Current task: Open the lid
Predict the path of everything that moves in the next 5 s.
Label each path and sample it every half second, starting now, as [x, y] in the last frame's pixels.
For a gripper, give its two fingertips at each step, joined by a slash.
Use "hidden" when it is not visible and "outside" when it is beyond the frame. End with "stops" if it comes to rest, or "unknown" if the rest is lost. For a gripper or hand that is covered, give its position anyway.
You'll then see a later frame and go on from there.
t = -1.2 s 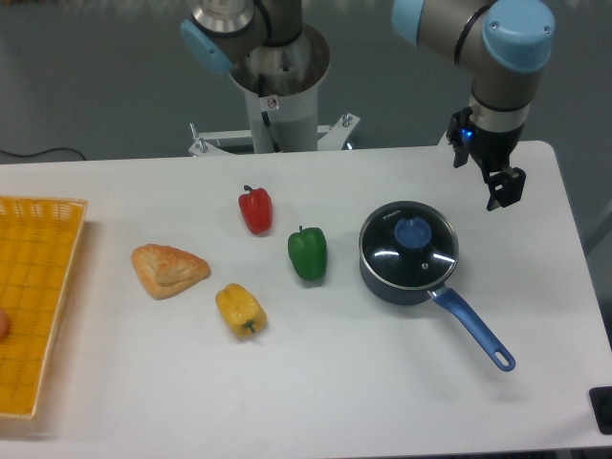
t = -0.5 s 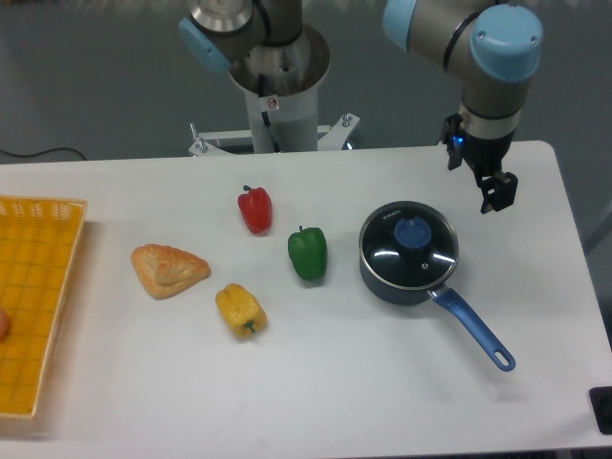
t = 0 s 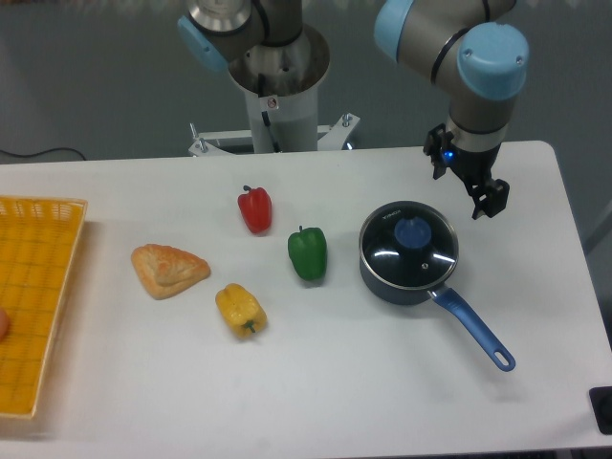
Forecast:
gripper: [478, 213]/[441, 177] [462, 228]/[420, 195] [467, 236]/[428, 201] [470, 230]/[419, 210] [469, 235]/[417, 220] [456, 249]/[404, 235] [448, 250]/[397, 235] [445, 247]/[395, 232] [443, 247]/[393, 233] [445, 244]/[398, 230] [443, 245]/[398, 232]

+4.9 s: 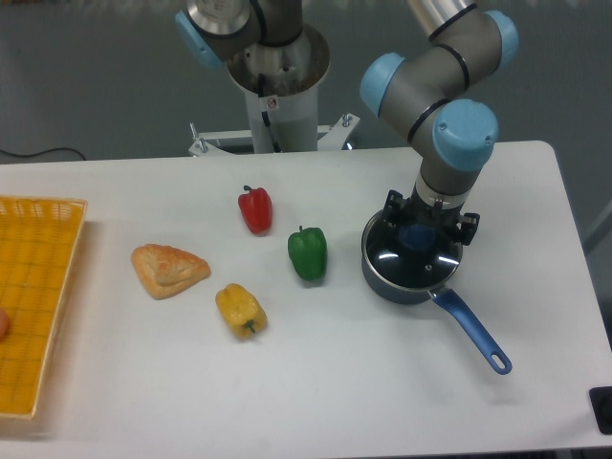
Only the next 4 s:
glass lid with blue knob: [412, 247] [414, 247] [418, 246] [421, 245] [423, 249] [417, 266] [403, 286] [385, 305] [367, 312]
gripper: [444, 245]/[398, 231] [435, 248]/[395, 236] [431, 247]/[397, 236] [433, 247]/[399, 236] [438, 248]/[404, 236] [435, 262]/[399, 250] [414, 288]/[378, 276] [399, 304]/[362, 292] [377, 312]/[340, 299]

